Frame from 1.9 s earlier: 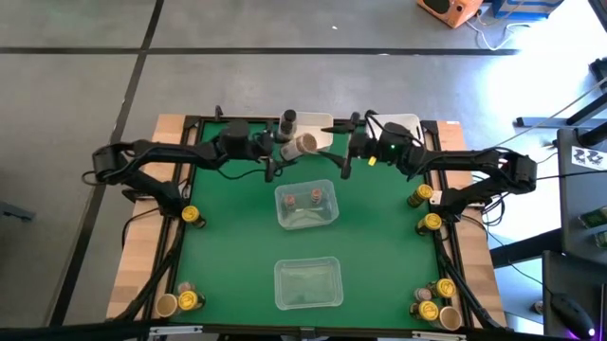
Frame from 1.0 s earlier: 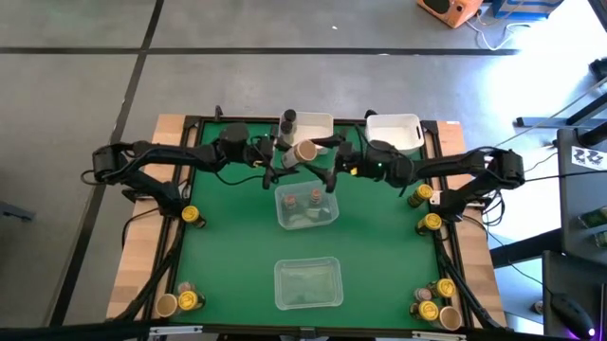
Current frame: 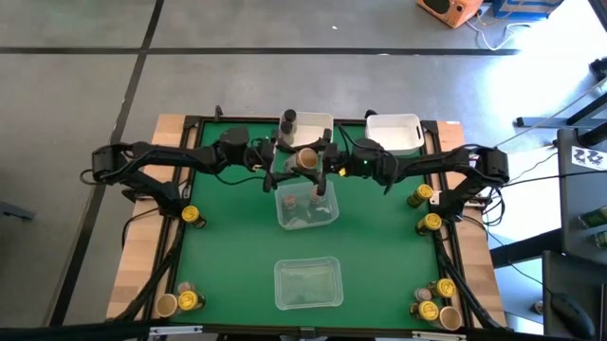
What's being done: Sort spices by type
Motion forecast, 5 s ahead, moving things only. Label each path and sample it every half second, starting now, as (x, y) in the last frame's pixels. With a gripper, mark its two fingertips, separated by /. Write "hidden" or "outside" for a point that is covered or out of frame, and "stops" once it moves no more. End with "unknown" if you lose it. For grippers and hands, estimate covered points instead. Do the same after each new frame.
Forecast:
tan-lidded spice jar: (302, 161) hidden hidden hidden hidden hidden hidden (373, 130) (373, 130) hidden hidden
robot's left gripper: (303, 154)/(300, 175) (279, 135)/(282, 158) (277, 137)/(280, 160) (278, 137)/(280, 161) (278, 137)/(280, 161) (278, 138)/(280, 161) (278, 137)/(280, 161) (277, 138)/(280, 161) (279, 141)/(281, 164) (282, 148)/(283, 172) (263, 169)/(265, 193)
robot's right gripper: (291, 165)/(294, 148) (330, 128)/(343, 115) (365, 111)/(381, 105) (370, 115)/(385, 112) (365, 120)/(379, 117) (364, 120)/(379, 117) (362, 121)/(380, 117) (361, 119)/(380, 113) (362, 112)/(382, 104) (322, 134)/(332, 114) (315, 156)/(320, 132)

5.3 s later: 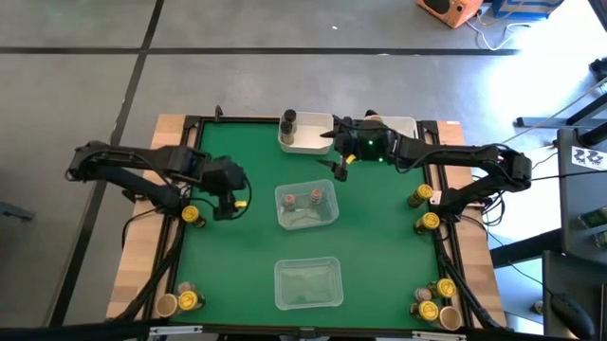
robot's left gripper: (239, 183)/(239, 207) (206, 189)/(210, 213) (190, 193)/(198, 215) (193, 201)/(197, 224) (194, 202)/(195, 225) (197, 206)/(195, 227) (196, 209)/(193, 221) (197, 211)/(195, 219) (201, 210)/(198, 224) (199, 204)/(199, 221) (185, 213)/(186, 218)

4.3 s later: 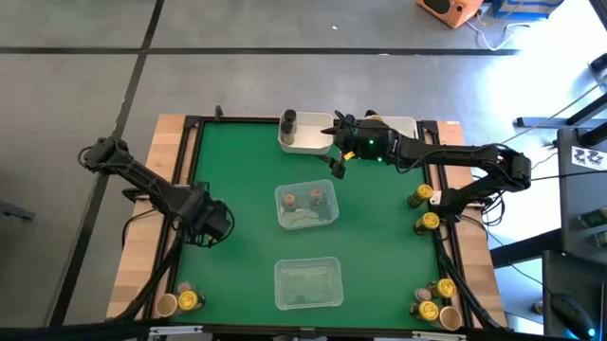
robot's left gripper: (202, 203)/(200, 221) (190, 211)/(191, 221) (183, 218)/(183, 218) (182, 216)/(182, 216) (188, 208)/(188, 208) (200, 198)/(200, 198) (190, 206)/(190, 206) (198, 204)/(198, 205) (198, 190)/(202, 205) (196, 187)/(199, 206) (190, 193)/(192, 212)

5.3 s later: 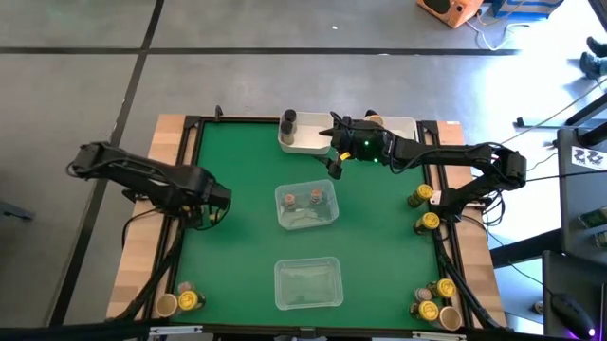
robot's left gripper: (189, 193)/(190, 212) (194, 197)/(192, 210) (199, 196)/(198, 209) (202, 200)/(202, 207) (197, 191)/(197, 206) (189, 193)/(190, 212) (190, 193)/(190, 211) (191, 194)/(190, 206) (200, 195)/(200, 207) (216, 196)/(215, 209) (233, 192)/(232, 206)

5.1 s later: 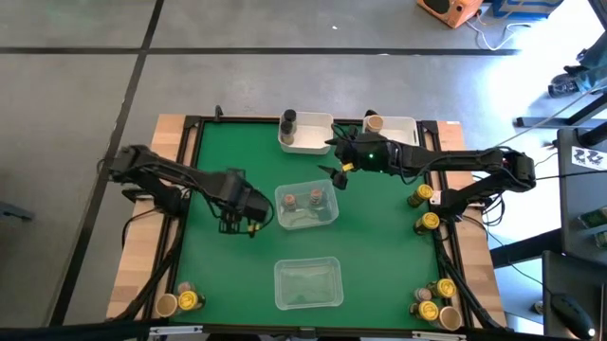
yellow-lidded spice jar: hidden hidden (285, 259) hidden hidden hidden hidden (287, 281) stops
robot's left gripper: (237, 194)/(235, 208) (254, 217)/(251, 231) (278, 237)/(274, 252) (281, 257)/(276, 271) (286, 258)/(279, 270) (289, 261)/(279, 271) (291, 261)/(278, 276) (283, 262)/(273, 281) (262, 267)/(259, 292) (239, 283)/(238, 310) (196, 273)/(201, 296)
robot's right gripper: (318, 165)/(326, 143) (318, 168)/(328, 148) (316, 189)/(325, 168) (316, 196)/(326, 174) stops

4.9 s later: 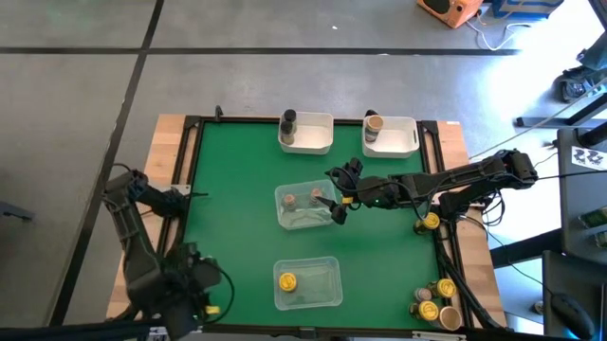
yellow-lidded spice jar: hidden (192, 300) hidden hidden hidden hidden (245, 287) hidden hidden hidden hidden
robot's left gripper: (205, 269)/(210, 293) (194, 284)/(196, 308) (192, 293)/(194, 316) (193, 288)/(195, 310) (194, 290)/(195, 305) (207, 286)/(208, 302) (245, 274)/(245, 291) (282, 259)/(280, 277) (312, 253)/(310, 270) (318, 257)/(314, 272) (322, 258)/(317, 275)
robot's right gripper: (316, 197)/(325, 175) (316, 197)/(325, 174) (316, 197)/(325, 174) (316, 197)/(325, 174) (316, 197)/(325, 174) (316, 197)/(325, 174) (315, 197)/(324, 174) (323, 203)/(329, 178) (331, 210)/(335, 184) stops

